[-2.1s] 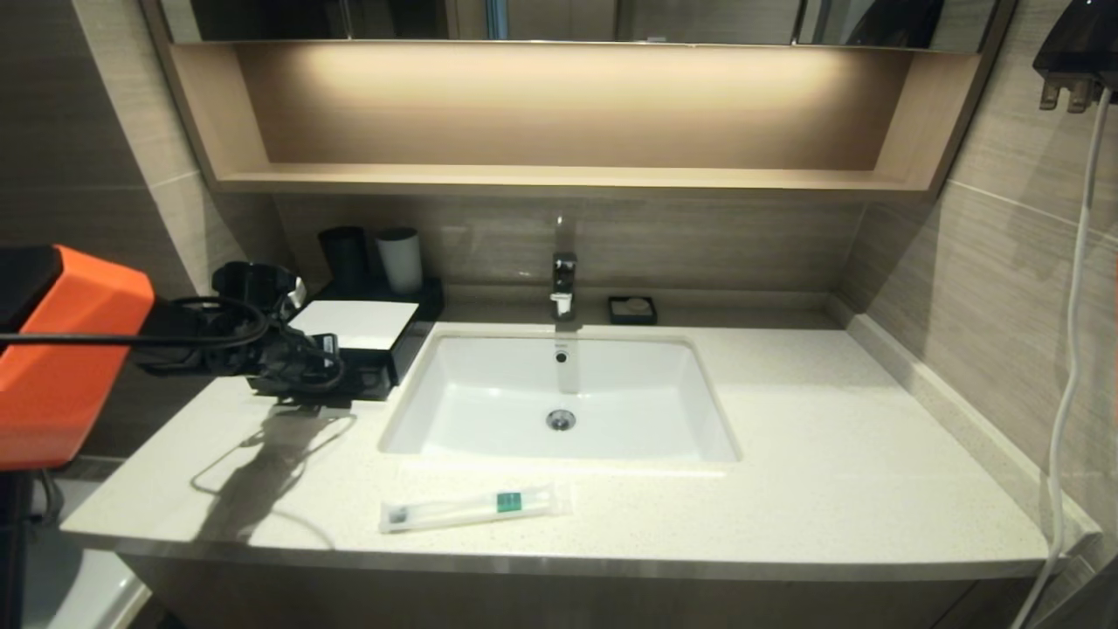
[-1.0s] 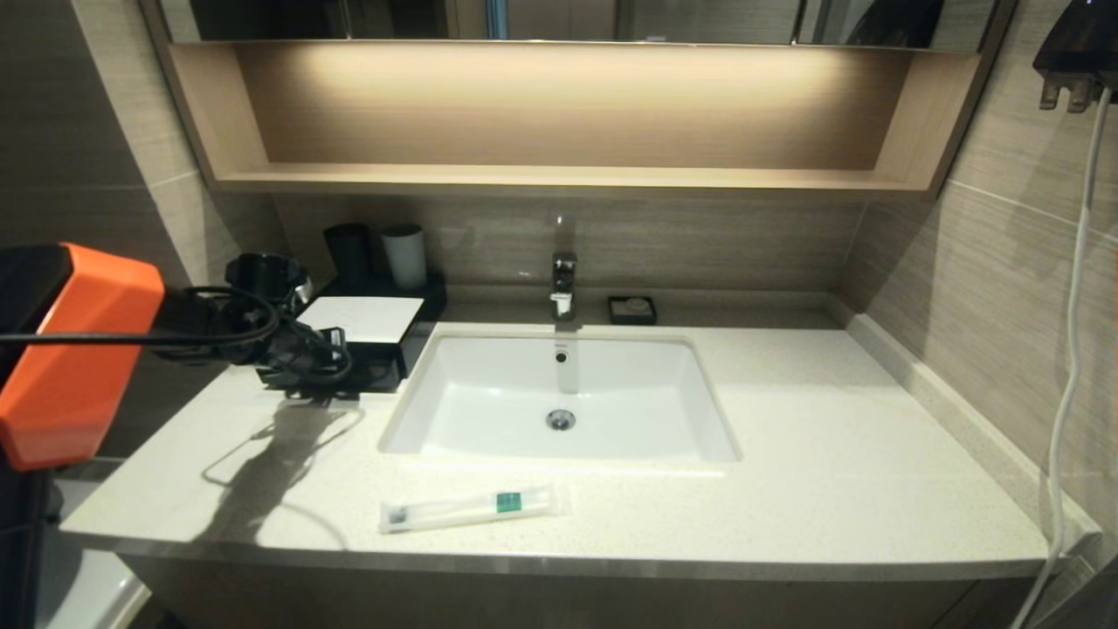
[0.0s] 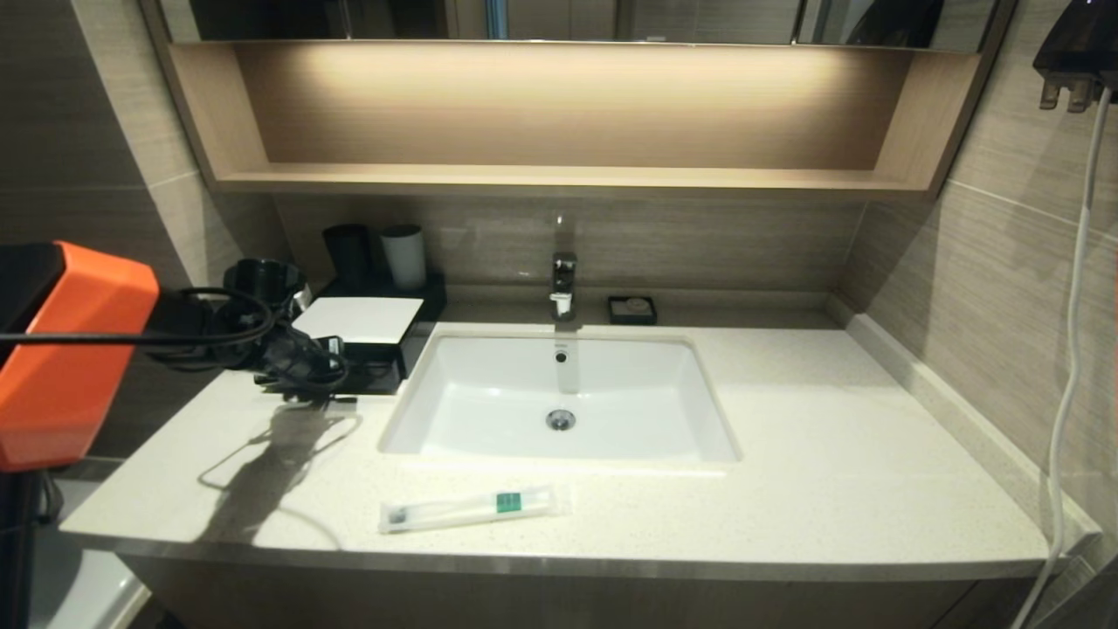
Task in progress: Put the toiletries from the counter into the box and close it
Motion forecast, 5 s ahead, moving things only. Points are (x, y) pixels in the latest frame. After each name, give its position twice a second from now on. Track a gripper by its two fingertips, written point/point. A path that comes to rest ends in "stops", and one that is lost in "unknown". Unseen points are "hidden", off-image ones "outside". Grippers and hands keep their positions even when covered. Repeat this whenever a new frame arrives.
black box drawer: (344, 353) (341, 357) (337, 362) (333, 366) stops
robot's left gripper: (322, 369)/(324, 368) (315, 374)/(317, 374) (313, 376)/(315, 375) (310, 382)/(312, 381) (304, 392)/(306, 392) (298, 388)/(300, 388) (295, 389)/(297, 389) (296, 373)/(297, 373) (304, 373)/(306, 373) (308, 379)/(310, 379) (310, 384)/(312, 384)

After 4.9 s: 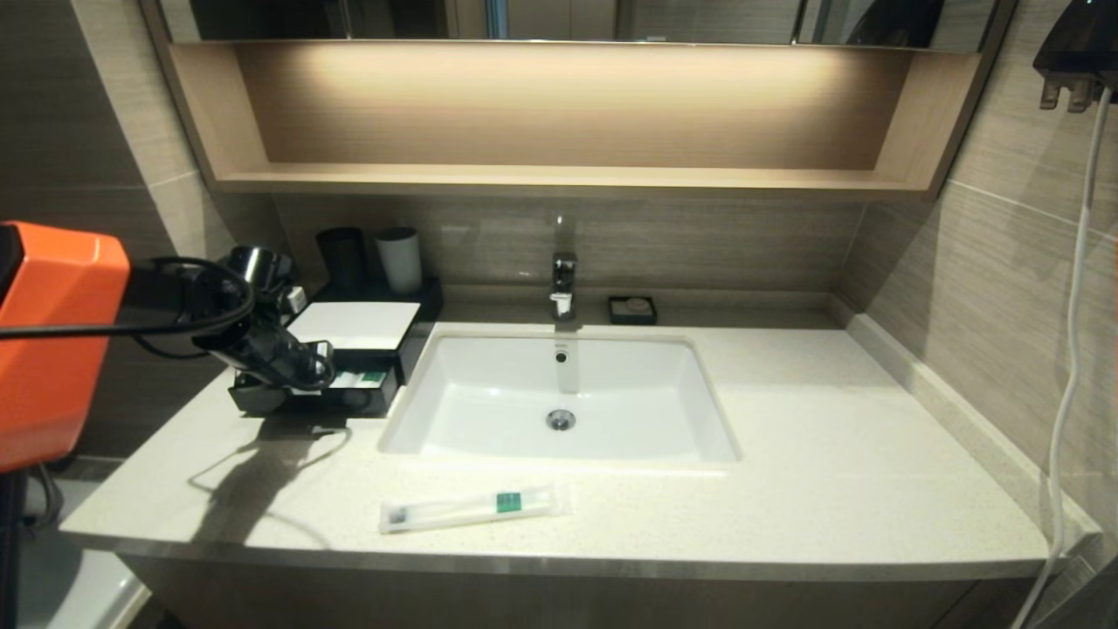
black box drawer: (327, 372) (327, 372) (327, 372) (325, 374) (322, 378) (319, 383) (314, 388) (308, 395) (302, 403) (296, 414) (294, 417)
robot's left gripper: (310, 384)/(312, 384) (310, 387)/(312, 387) (308, 392)/(309, 392) (303, 393)/(305, 393) (299, 400)/(301, 400) (294, 406)/(296, 405) (289, 414)/(291, 414) (283, 422)/(284, 422) (277, 430)/(279, 430) (274, 448)/(276, 448) (270, 449)/(272, 449)

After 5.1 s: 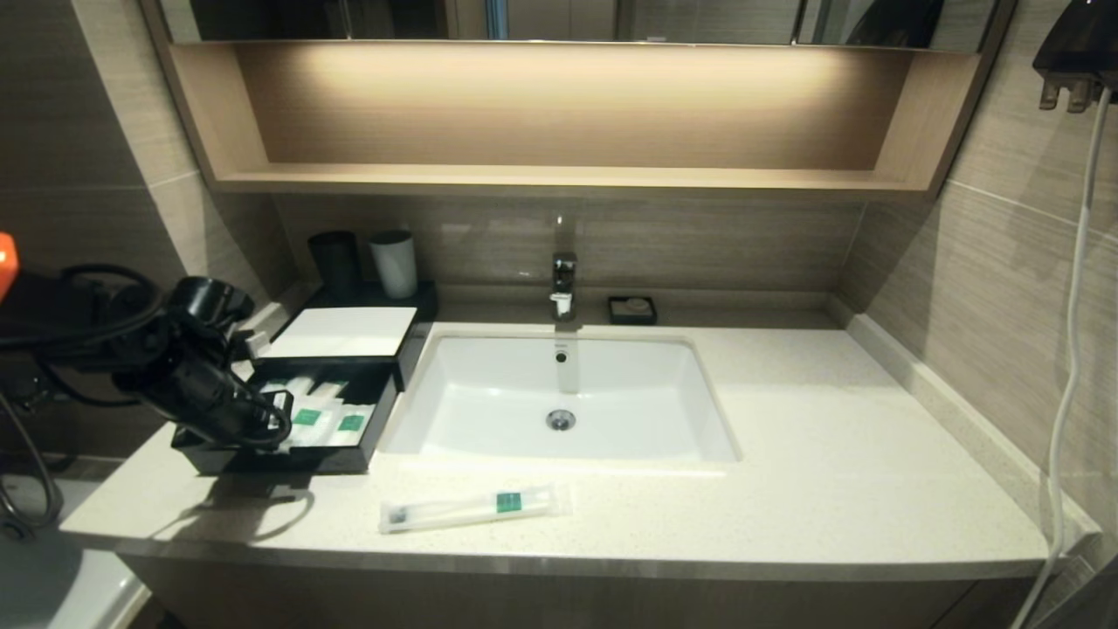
robot's left gripper: (269, 448)/(272, 448) (261, 444)/(263, 443) (258, 417)/(261, 417) (263, 354)/(265, 354) (309, 335)/(310, 336) (359, 357)/(360, 359) (399, 374)/(399, 376) (420, 427)/(421, 430) (438, 462)/(438, 464) (444, 480)/(444, 483) (446, 464)/(448, 519)

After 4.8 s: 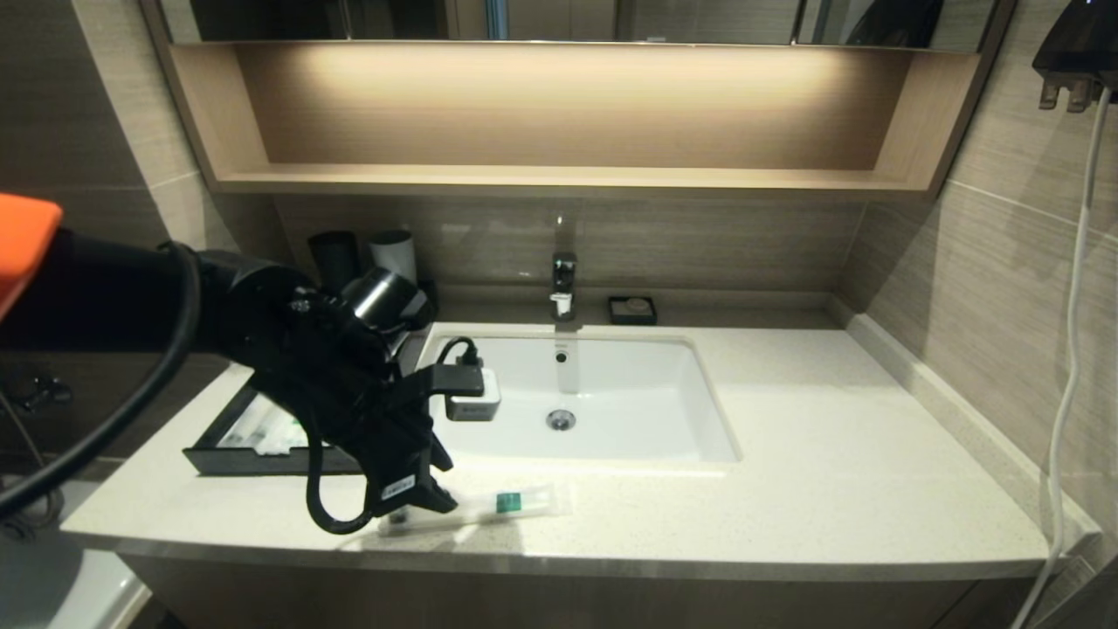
robot's left gripper: (446, 467)/(447, 507) (448, 462)/(450, 532) (456, 460)/(458, 539) (461, 461)/(464, 542) (463, 466)/(465, 546) (463, 469)/(465, 549) (465, 471)/(468, 550) (465, 474)/(468, 553) (467, 477)/(469, 555) (468, 497)/(469, 533) (468, 514)/(468, 515)

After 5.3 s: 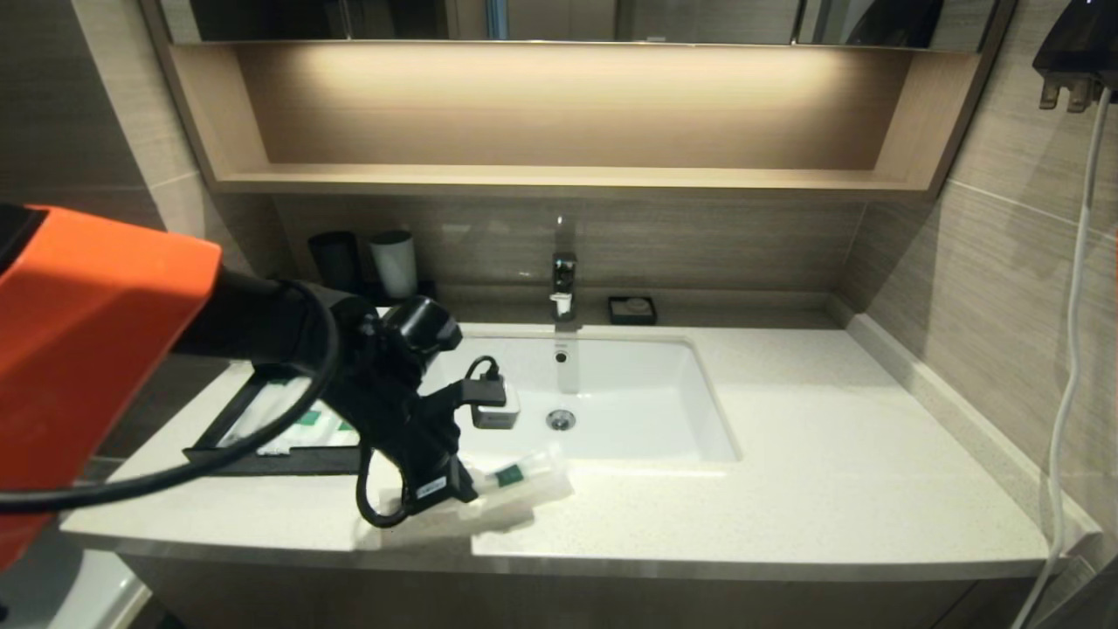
wrapped toothbrush: (470, 487) (441, 460) (393, 416) (344, 393) (322, 397) (315, 397) (317, 395) (309, 395) (285, 395) (287, 383) (289, 377)
robot's left gripper: (468, 493)/(468, 495) (439, 467)/(440, 469) (403, 417)/(405, 418) (354, 391)/(356, 391) (331, 394)/(333, 394) (320, 395)/(321, 394) (326, 400)/(327, 400) (320, 395)/(322, 395) (297, 399)/(299, 399) (294, 386)/(296, 386) (304, 362)/(306, 362)

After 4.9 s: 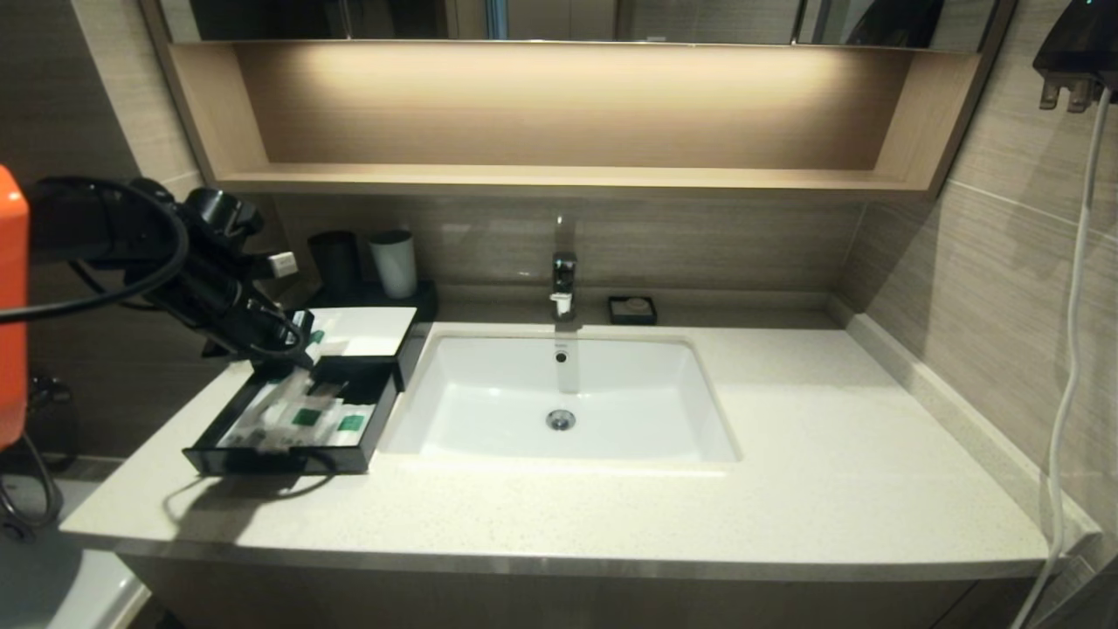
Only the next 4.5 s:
wrapped toothbrush: (292, 372) (281, 391) (271, 409) (281, 411) (292, 414) (305, 406) (311, 400) (314, 397) stops
robot's left gripper: (301, 368)/(303, 368) (297, 385)/(299, 385) (281, 411)/(283, 411) (291, 419)/(292, 419) (303, 417)/(304, 417) (311, 406)/(313, 406) (318, 398)/(319, 398) (322, 391)/(323, 391) stops

